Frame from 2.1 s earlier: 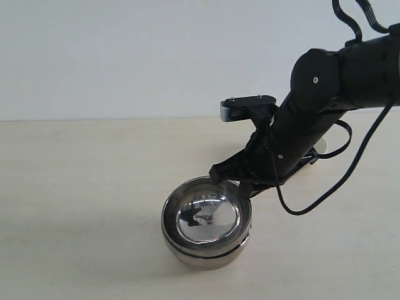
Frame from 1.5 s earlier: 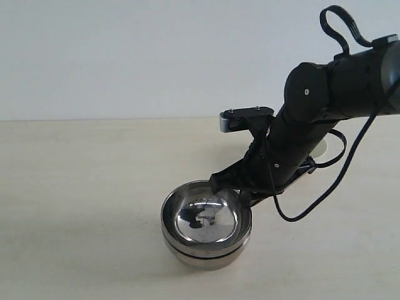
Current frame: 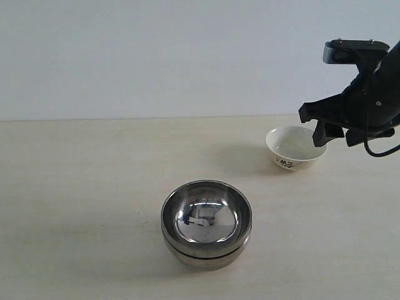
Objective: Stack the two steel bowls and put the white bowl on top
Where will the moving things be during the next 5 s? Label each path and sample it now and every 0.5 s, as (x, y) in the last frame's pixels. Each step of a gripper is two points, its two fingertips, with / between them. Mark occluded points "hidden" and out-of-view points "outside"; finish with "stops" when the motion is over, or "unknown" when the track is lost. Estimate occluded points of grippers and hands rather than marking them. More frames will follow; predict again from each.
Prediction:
white ceramic bowl: (296, 148) (296, 148) (296, 148) (296, 148) (296, 148) (296, 148) (296, 148) (296, 150) (294, 154) (292, 156) (312, 162)
robot's right gripper: (315, 142)/(345, 142) (317, 147)/(347, 147) (311, 138)/(340, 139) (325, 115)/(352, 118) (311, 138)/(334, 141) (313, 150)/(336, 154) (309, 158)/(328, 162) (316, 159)/(317, 159) (313, 160)/(313, 160) (310, 162)/(310, 162) (330, 167)/(330, 167)

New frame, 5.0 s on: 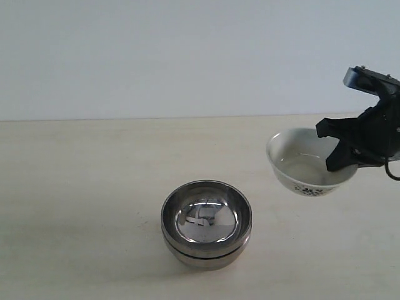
upper steel bowl: (207, 221) (207, 221) (207, 221) (207, 221) (207, 221) (207, 221) (207, 221) (208, 221) (213, 222) (219, 223) (219, 223)
outer steel bowl: (207, 231) (207, 231) (207, 231) (207, 231) (207, 231) (207, 231) (207, 231) (208, 231) (212, 231) (219, 232) (219, 232)
white ceramic bowl: (312, 162) (315, 175) (250, 162) (218, 173) (216, 186) (212, 191) (204, 199) (207, 213) (209, 218) (216, 219) (215, 215)
robot's right gripper: (330, 167)/(330, 167) (334, 181)/(334, 182) (268, 163)/(269, 163) (240, 174)/(240, 174) (237, 189)/(237, 189) (231, 191)/(231, 191) (229, 195)/(230, 195) (231, 211)/(231, 211) (215, 209)/(244, 211) (212, 194)/(245, 195) (213, 182)/(247, 181)

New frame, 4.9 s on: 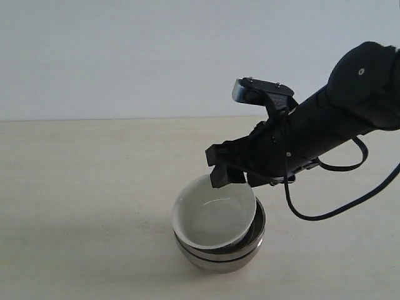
robot's right gripper: (212, 181)/(246, 181) (228, 189)/(261, 186) (231, 190)/(262, 187) (268, 182)/(268, 182) (328, 192)/(329, 192) (390, 215)/(390, 215) (381, 252)/(381, 252) (382, 248)/(382, 248) outside outside outside

